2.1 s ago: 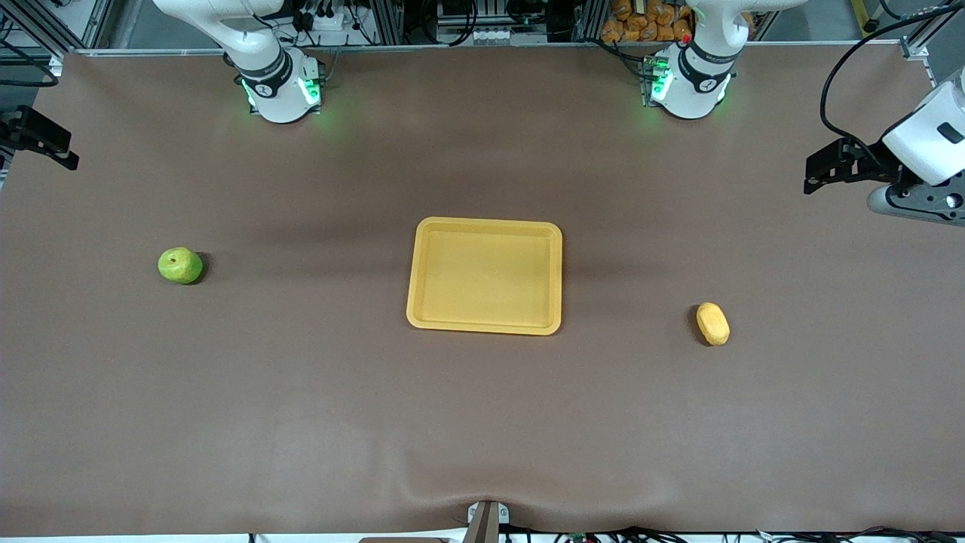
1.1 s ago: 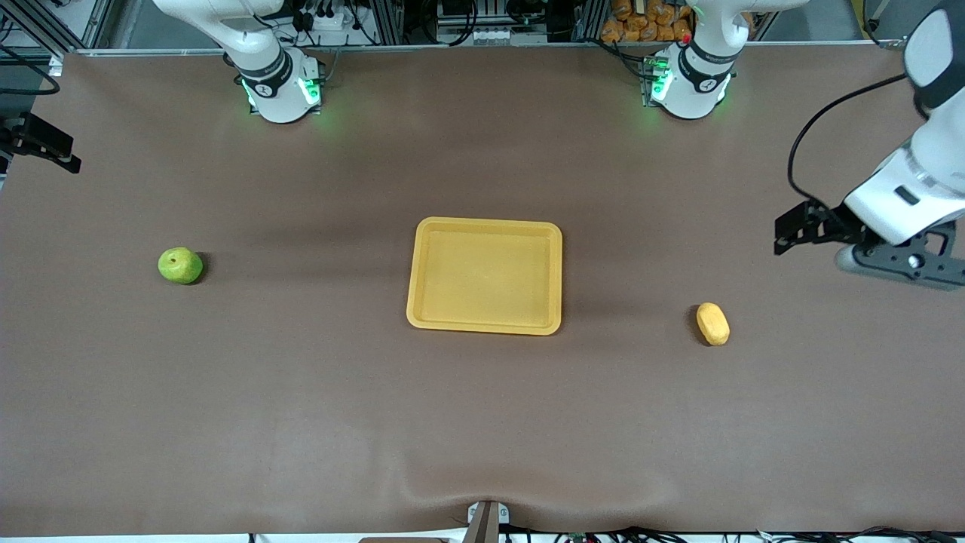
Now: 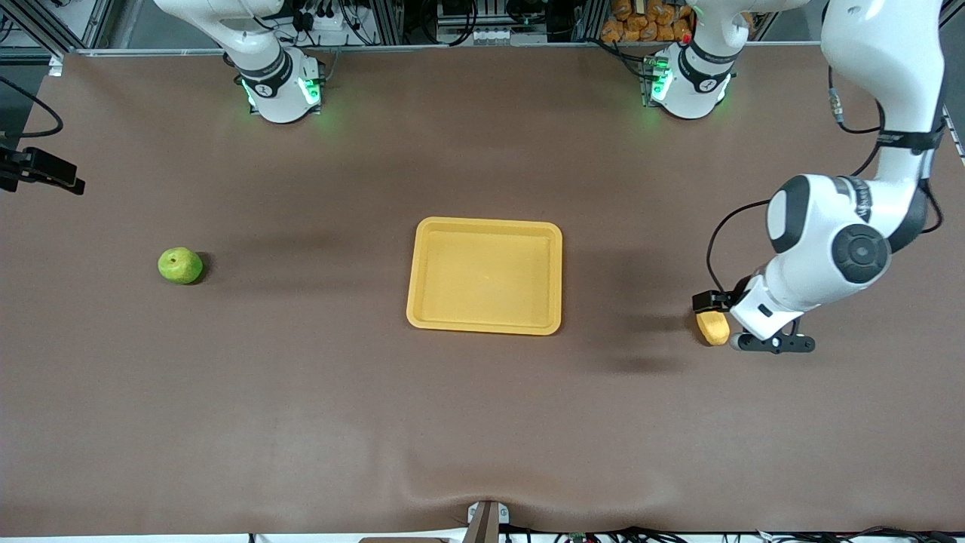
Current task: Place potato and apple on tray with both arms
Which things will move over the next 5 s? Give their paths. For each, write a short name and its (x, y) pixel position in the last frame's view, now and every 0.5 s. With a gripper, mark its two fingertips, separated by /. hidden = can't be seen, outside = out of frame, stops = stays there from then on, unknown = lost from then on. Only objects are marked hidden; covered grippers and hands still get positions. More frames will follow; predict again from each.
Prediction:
yellow potato: (712, 323) (712, 323) (712, 323) (708, 325) (699, 325) (665, 315) (620, 300) hidden (531, 267) hidden (531, 267)
robot's left gripper: (700, 313)/(745, 314) (700, 328)/(740, 318) (691, 333)/(728, 322) (696, 335)/(723, 327) (705, 337)/(727, 331) (656, 326)/(680, 323) (562, 296)/(586, 293) (520, 270)/(541, 268) (517, 271)/(548, 268) (513, 287)/(556, 280) (589, 304)/(639, 296)
robot's right gripper: (19, 186)/(81, 189) (28, 196)/(87, 199) (67, 222)/(120, 225) (96, 238)/(143, 242) (123, 250)/(166, 254) (133, 258)/(173, 264) (142, 260)/(180, 266) (152, 260)/(189, 266) (158, 264)/(195, 270) (166, 266)/(197, 271) (180, 271)/(211, 274)

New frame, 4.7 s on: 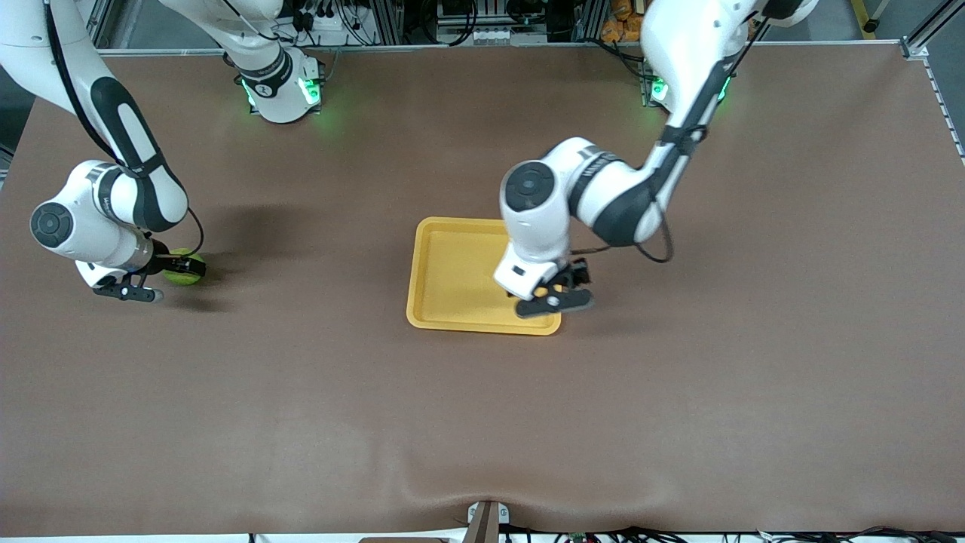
green apple: (184, 267) (201, 270) (248, 273) (294, 276) (340, 283) (388, 289) (423, 287) (430, 283) (438, 277) stops
robot's left gripper: (530, 300)/(575, 291) (626, 290)/(679, 282) (732, 251)/(790, 243) (770, 224)/(827, 220) (790, 199)/(852, 203) (803, 187)/(868, 195) (807, 181)/(873, 189) stops
robot's right gripper: (169, 267)/(200, 271) (188, 271)/(219, 274) (240, 270)/(269, 277) (282, 274)/(310, 285) (325, 277)/(352, 292) (383, 283)/(407, 303) (414, 276)/(437, 298) (418, 272)/(441, 294) (427, 265)/(450, 287) (419, 270)/(452, 288) (408, 270)/(441, 292)

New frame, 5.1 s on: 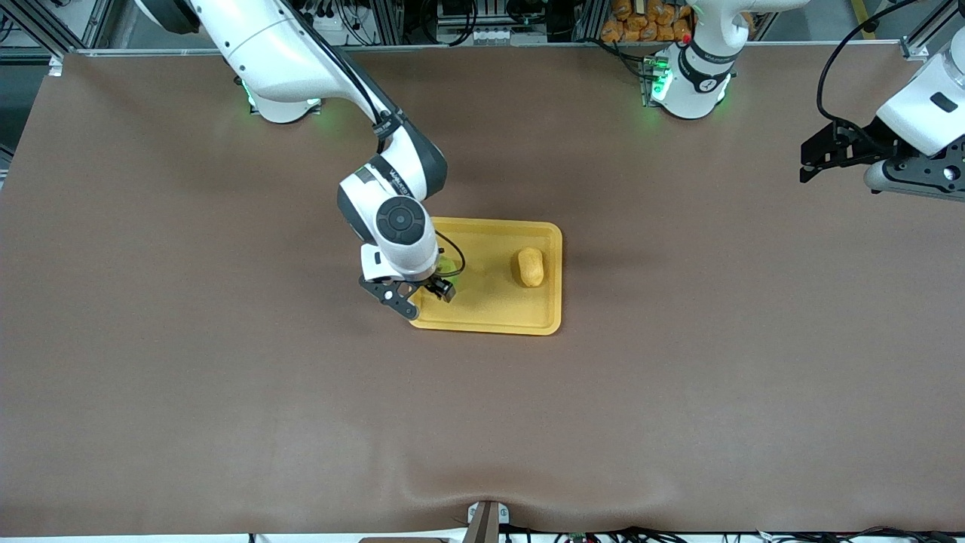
robot's right gripper: (407, 272)/(440, 294) (388, 281)/(420, 309) (357, 281)/(391, 306) (365, 260)/(402, 283) (317, 249)/(357, 271) (242, 237)/(293, 250) (164, 229)/(224, 233) (76, 210)/(143, 210) (7, 192)/(71, 187) outside/(58, 178) outside/(57, 174)

